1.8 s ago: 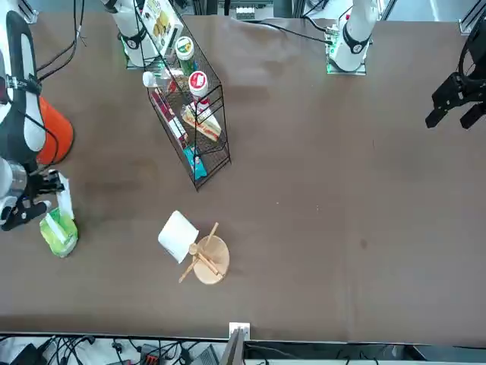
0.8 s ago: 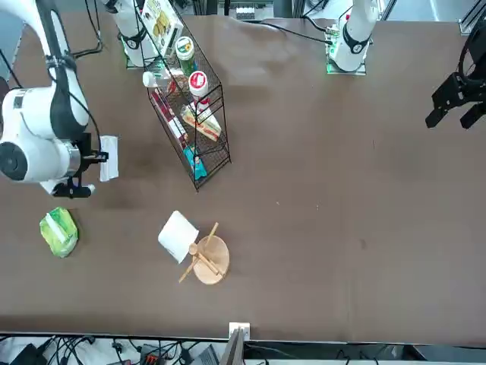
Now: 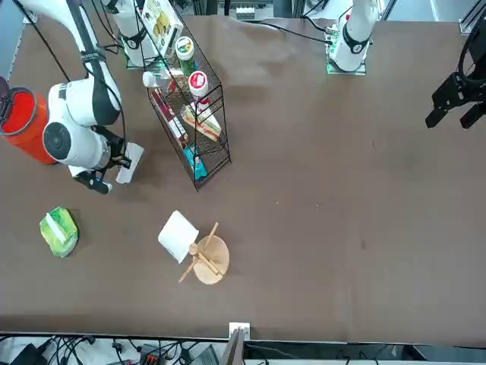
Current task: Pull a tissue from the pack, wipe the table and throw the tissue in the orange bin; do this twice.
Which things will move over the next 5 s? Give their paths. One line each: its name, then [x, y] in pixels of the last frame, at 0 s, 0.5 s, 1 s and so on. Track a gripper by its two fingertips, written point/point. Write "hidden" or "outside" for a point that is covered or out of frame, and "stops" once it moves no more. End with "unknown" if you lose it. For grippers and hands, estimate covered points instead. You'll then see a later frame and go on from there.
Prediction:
white tissue: [130, 163] [135, 163] [141, 162] [141, 163] [142, 165] [142, 168] [146, 173] [150, 178] [155, 183] [159, 187] [155, 179]
left gripper: [131, 161]/[130, 165] [137, 161]/[135, 164] [143, 160]/[141, 163] [146, 161]/[144, 164] [149, 166]/[148, 169] [150, 170]/[148, 173] [155, 176]/[153, 179] [160, 181]/[158, 184] [166, 186]/[164, 189] [170, 190]/[169, 193] [166, 183]/[164, 186]

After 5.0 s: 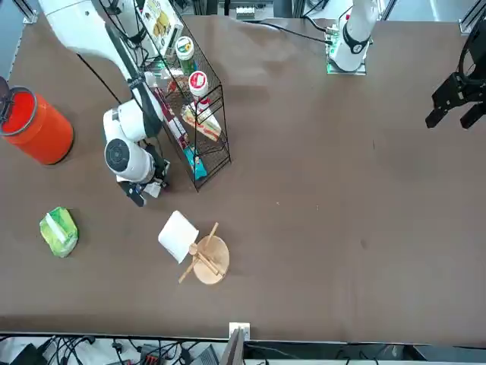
white tissue: [155, 179] [145, 169] [145, 168] [145, 168] [143, 168] [141, 165] [138, 163] [135, 159] [133, 154] [126, 146] [106, 133]
left gripper: [166, 183]/[164, 186] [152, 176]/[150, 179] [150, 173]/[148, 176] [148, 172]/[146, 175] [144, 169]/[143, 172] [142, 165]/[140, 168] [139, 161]/[137, 164] [135, 156]/[134, 159] [132, 150]/[130, 153] [125, 144]/[123, 147] [107, 135]/[106, 138]

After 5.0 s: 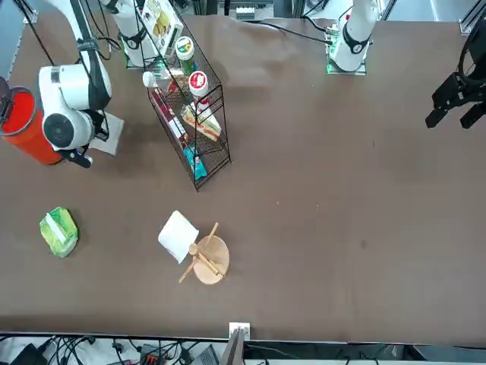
white tissue: [106, 133] [79, 123] [44, 111] [19, 103] [10, 96] [3, 94] [11, 107] hidden hidden hidden hidden
left gripper: [107, 135]/[106, 138] [77, 125]/[76, 129] [33, 107]/[32, 113] [8, 97]/[6, 101] outside outside outside outside outside outside outside

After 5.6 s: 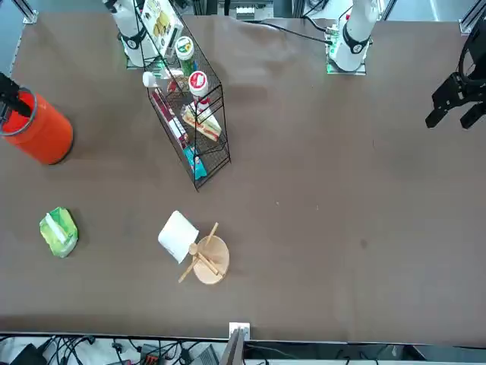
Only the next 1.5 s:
left gripper: [31, 116]/[0, 117] [46, 116]/[11, 119] [55, 108]/[21, 111] [61, 103]/[27, 106]

